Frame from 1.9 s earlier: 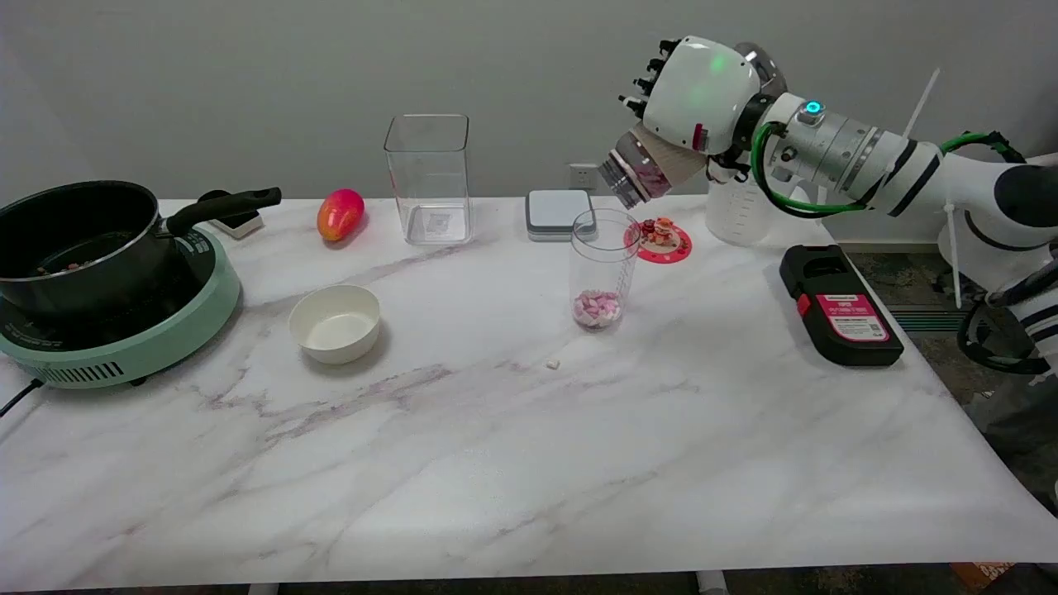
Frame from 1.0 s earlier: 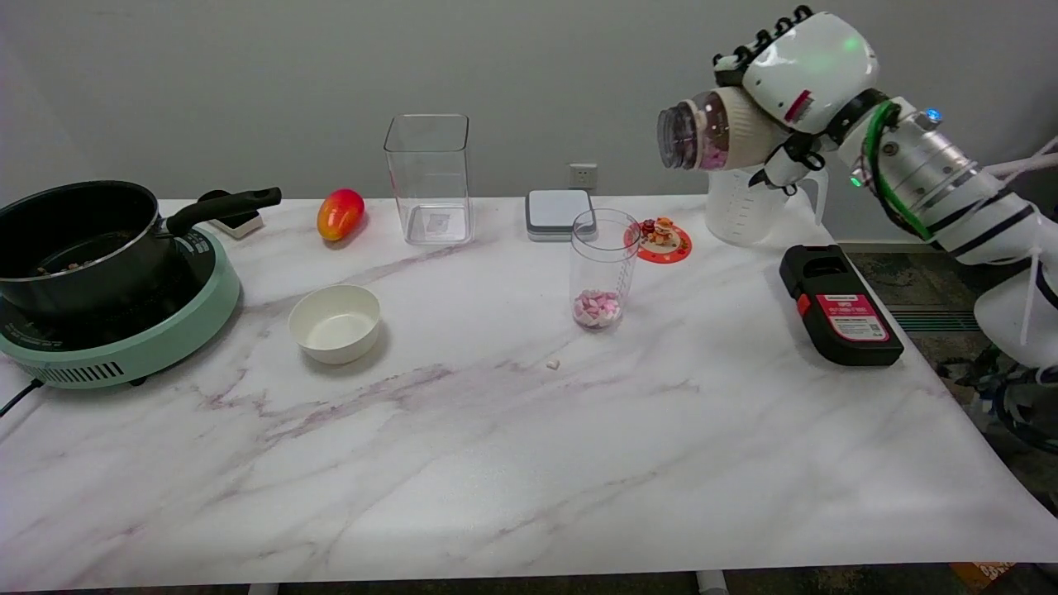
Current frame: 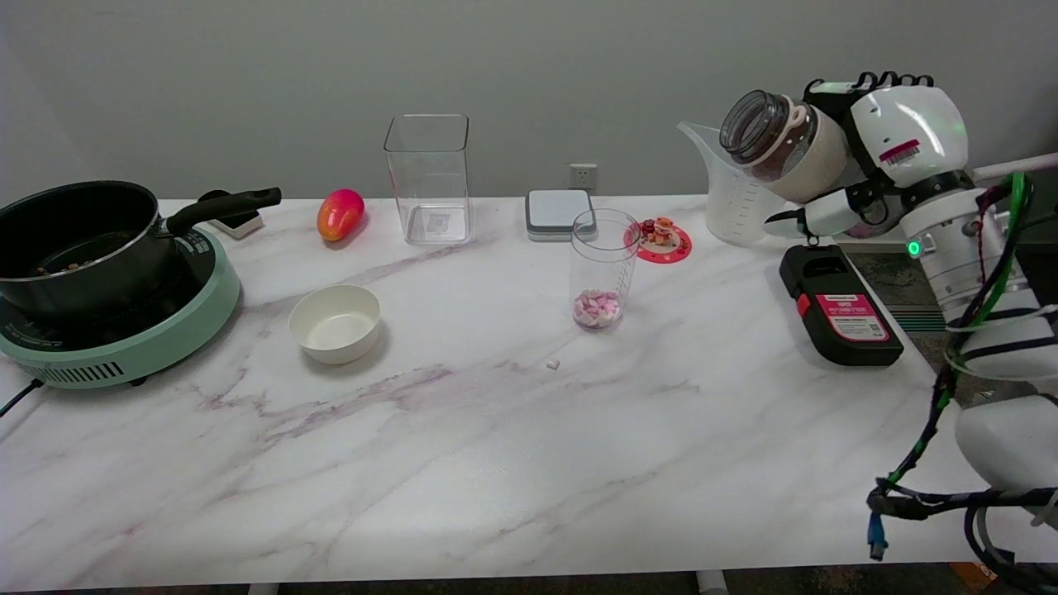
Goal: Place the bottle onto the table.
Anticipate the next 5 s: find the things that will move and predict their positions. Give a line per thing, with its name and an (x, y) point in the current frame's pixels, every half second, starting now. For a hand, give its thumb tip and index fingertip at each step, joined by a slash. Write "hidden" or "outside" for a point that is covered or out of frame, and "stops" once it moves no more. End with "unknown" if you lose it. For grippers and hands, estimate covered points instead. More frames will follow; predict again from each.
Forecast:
translucent bottle with beige sleeve: (800, 159) (774, 184) (749, 210) (742, 252) (736, 284) (721, 296) (703, 296) (695, 289) (688, 291) (674, 306) (658, 323)
five-fingered robot hand: (767, 225)/(797, 102) (727, 243)/(777, 133) (688, 261)/(757, 164) (678, 295)/(760, 213) (671, 322)/(758, 251) (661, 333)/(743, 262) (643, 334)/(724, 259) (635, 327)/(716, 251) (629, 331)/(709, 253) (617, 350)/(694, 267) (602, 371)/(676, 284)

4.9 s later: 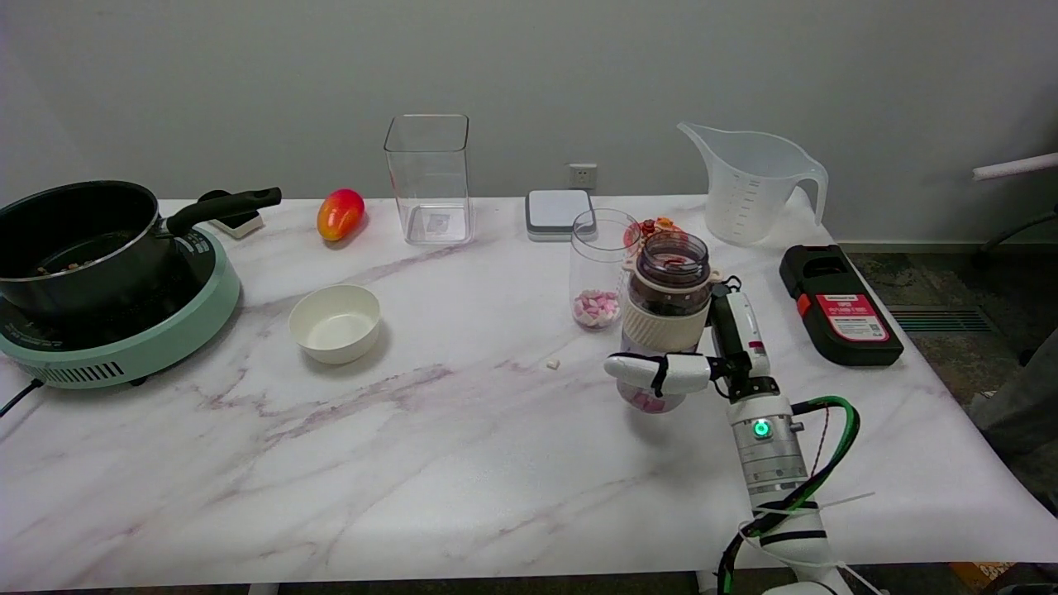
translucent bottle with beige sleeve: (663, 319) (638, 340) (609, 353) (582, 363) (570, 364) (569, 363) (574, 364) (579, 365) (582, 366) (576, 371) (570, 375)
five-fingered robot hand: (607, 365)/(681, 279) (584, 393)/(656, 301) (558, 411)/(625, 312) (535, 424)/(597, 321) (524, 424)/(585, 321) (523, 420)/(584, 319) (528, 415)/(590, 318) (535, 408)/(596, 316) (544, 405)/(601, 310) (564, 423)/(598, 291) (584, 441)/(595, 273)

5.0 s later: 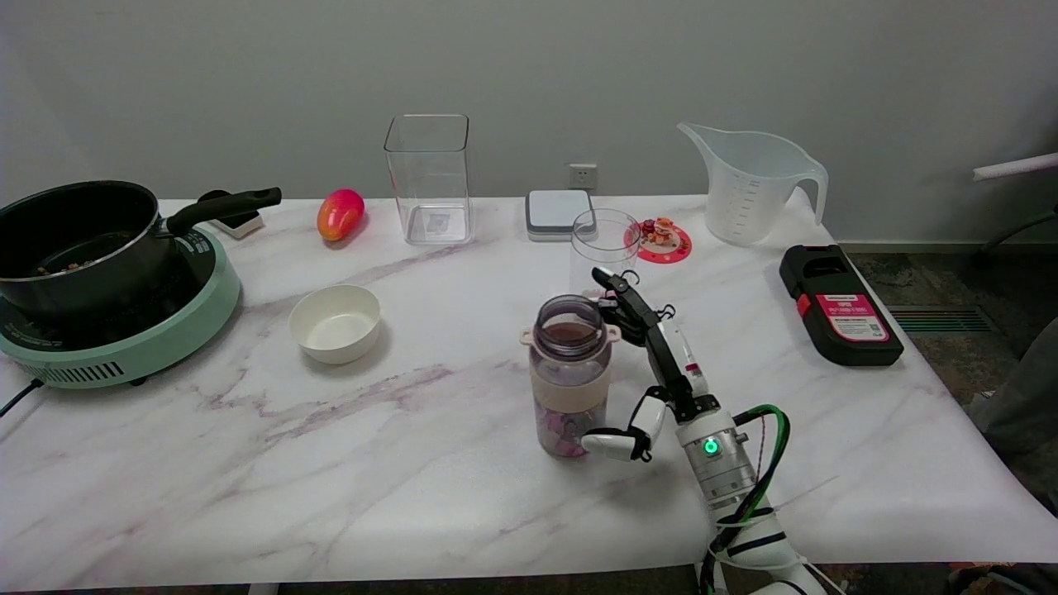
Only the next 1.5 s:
five-fingered robot hand: (584, 441)/(595, 273) (646, 426)/(660, 274) (708, 411)/(725, 275) (757, 398)/(777, 276)

